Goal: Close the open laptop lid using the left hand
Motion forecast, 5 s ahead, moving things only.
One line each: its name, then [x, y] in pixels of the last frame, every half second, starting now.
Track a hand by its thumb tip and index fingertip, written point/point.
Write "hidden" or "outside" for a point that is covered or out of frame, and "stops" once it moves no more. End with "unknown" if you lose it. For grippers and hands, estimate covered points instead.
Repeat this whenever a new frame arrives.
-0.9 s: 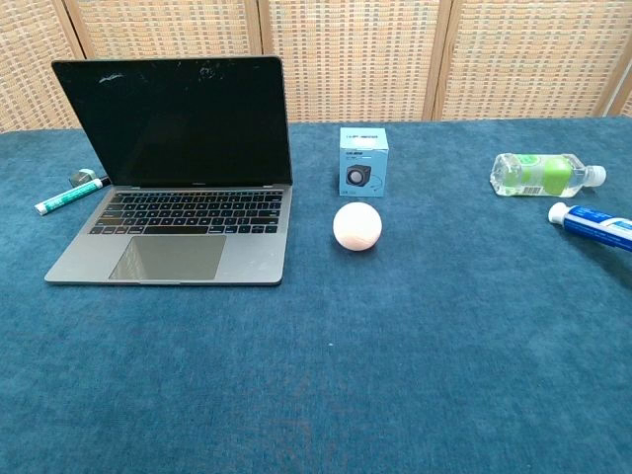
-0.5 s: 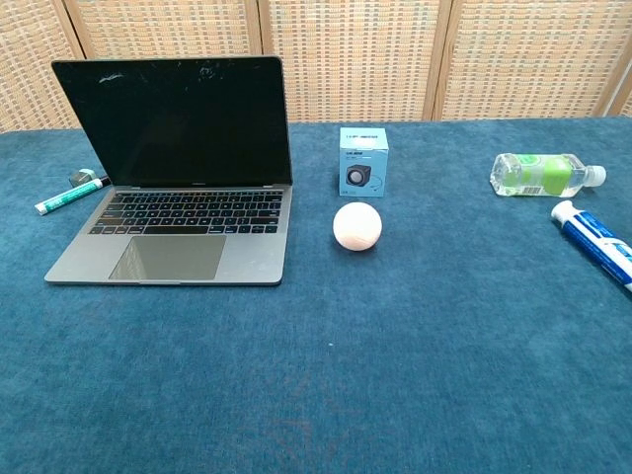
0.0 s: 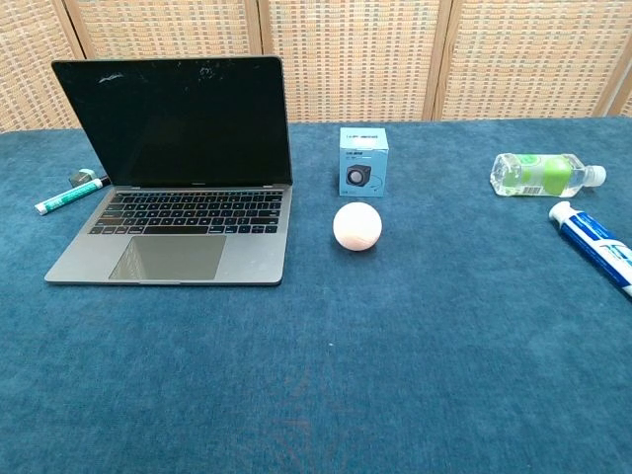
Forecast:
gray laptop: [181, 170] [181, 170] [181, 170] [181, 170] [179, 173] [175, 183] [173, 200] [171, 220] [171, 231] stops
left robot hand: outside outside [77, 48]/[120, 7] [105, 78]/[152, 39] [111, 91]/[161, 62] [96, 106]/[151, 87] [76, 134]/[138, 117] [76, 167]/[142, 146] [101, 212]/[165, 185] [124, 246]/[185, 219] [134, 258]/[191, 231]

